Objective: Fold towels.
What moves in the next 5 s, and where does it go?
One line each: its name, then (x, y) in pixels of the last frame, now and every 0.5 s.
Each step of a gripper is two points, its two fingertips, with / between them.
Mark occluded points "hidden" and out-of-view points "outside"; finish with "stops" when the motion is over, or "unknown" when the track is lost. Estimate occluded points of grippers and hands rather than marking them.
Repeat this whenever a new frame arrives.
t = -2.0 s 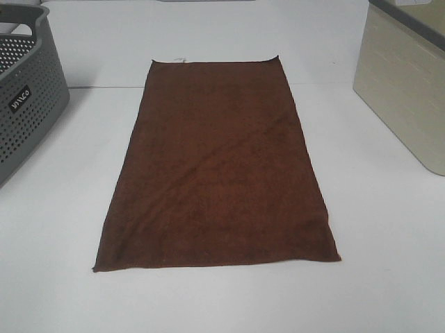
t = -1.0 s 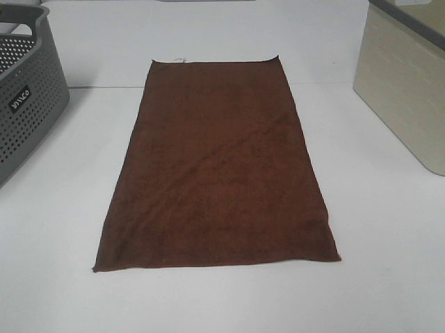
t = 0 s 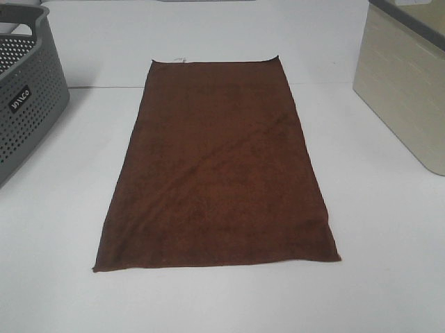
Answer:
left gripper: outside outside outside outside outside outside (17, 205)/(0, 221) (71, 217)/(34, 232) (111, 225)/(79, 242) (145, 219)/(114, 234) (135, 223)/(131, 228)
right gripper: outside outside outside outside outside outside (434, 182)/(444, 201) (365, 190)/(410, 209) (329, 205)/(369, 225) (296, 214)/(333, 227) (308, 224)/(320, 231)

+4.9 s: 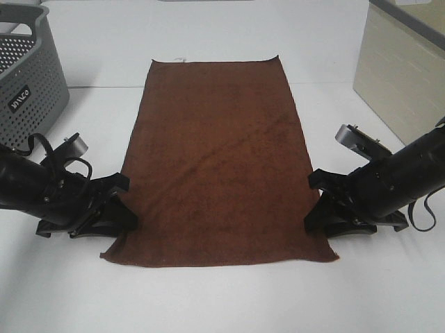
brown towel: (218, 172) (217, 173) (213, 180) (211, 178) (209, 176) (208, 170) (210, 151) (210, 136) stops
left gripper: (137, 223)/(132, 228) (129, 225)/(127, 229) (108, 233)/(106, 237) (108, 218)/(106, 223) (108, 204)/(106, 209) (113, 178)/(110, 183) (135, 114)/(132, 118) (150, 78)/(145, 82) (158, 82)/(141, 87) (166, 86)/(137, 92) (169, 91)/(132, 97)
right gripper: (306, 224)/(322, 232) (313, 225)/(316, 229) (325, 232)/(327, 237) (324, 213)/(326, 217) (323, 194)/(325, 198) (318, 164)/(321, 169) (301, 103)/(303, 107) (284, 75)/(289, 79) (277, 79)/(294, 84) (271, 82)/(299, 90) (268, 90)/(304, 100)

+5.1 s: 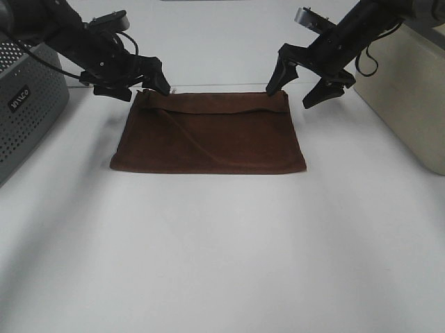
brown towel: (210, 134) (210, 134) (210, 134) (210, 134) (210, 134) (207, 138) (202, 160) (198, 179) (201, 151) stops
left gripper: (168, 93)/(129, 99) (146, 101)/(104, 119) (134, 140)/(90, 158) (150, 135)/(109, 150) (147, 147)/(117, 155) (130, 159)/(125, 161) (112, 181)/(108, 183) (96, 198)/(92, 200) (111, 135)/(108, 137) (116, 135)/(112, 138) (121, 139)/(117, 143)
right gripper: (268, 93)/(305, 105) (274, 90)/(314, 108) (280, 136)/(321, 155) (274, 142)/(313, 161) (275, 148)/(303, 155) (285, 156)/(291, 156) (297, 178)/(301, 179) (307, 196)/(311, 198) (294, 133)/(298, 135) (286, 141)/(290, 142) (280, 136)/(297, 142)

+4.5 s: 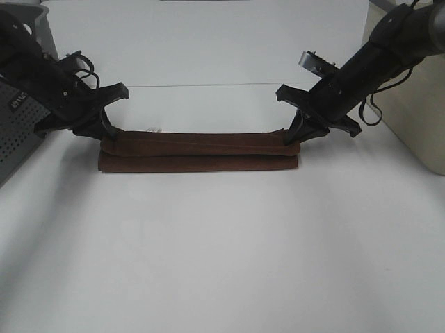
brown towel: (199, 152) (199, 152) (199, 152) (196, 150) (184, 142) (177, 137) (191, 141) (204, 145) (204, 145) (205, 146) (207, 148)
left gripper: (116, 135)/(113, 138) (121, 140)/(117, 143) (127, 144)/(122, 148) (132, 137)/(127, 141) (139, 105)/(134, 109) (153, 79)/(145, 83) (193, 69)/(175, 78) (227, 57)/(198, 70) (170, 26)/(142, 38) (156, 33)/(127, 42) (148, 34)/(118, 42)
right gripper: (285, 142)/(289, 142) (280, 136)/(298, 142) (275, 131)/(306, 143) (272, 127)/(312, 143) (272, 127)/(313, 142) (271, 124)/(313, 141) (268, 113)/(308, 133) (260, 99)/(299, 124) (196, 75)/(231, 109) (175, 101)/(211, 131) (211, 113)/(248, 137)

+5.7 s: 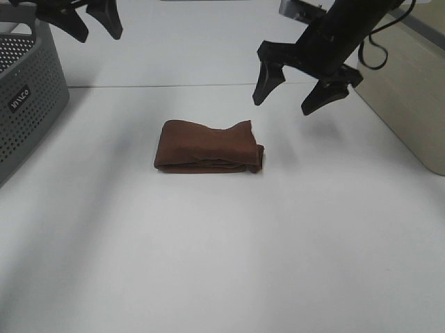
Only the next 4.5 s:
right gripper: (257, 103)/(305, 112) (321, 76)/(382, 79) (378, 94)/(444, 92) outside outside outside outside outside outside outside

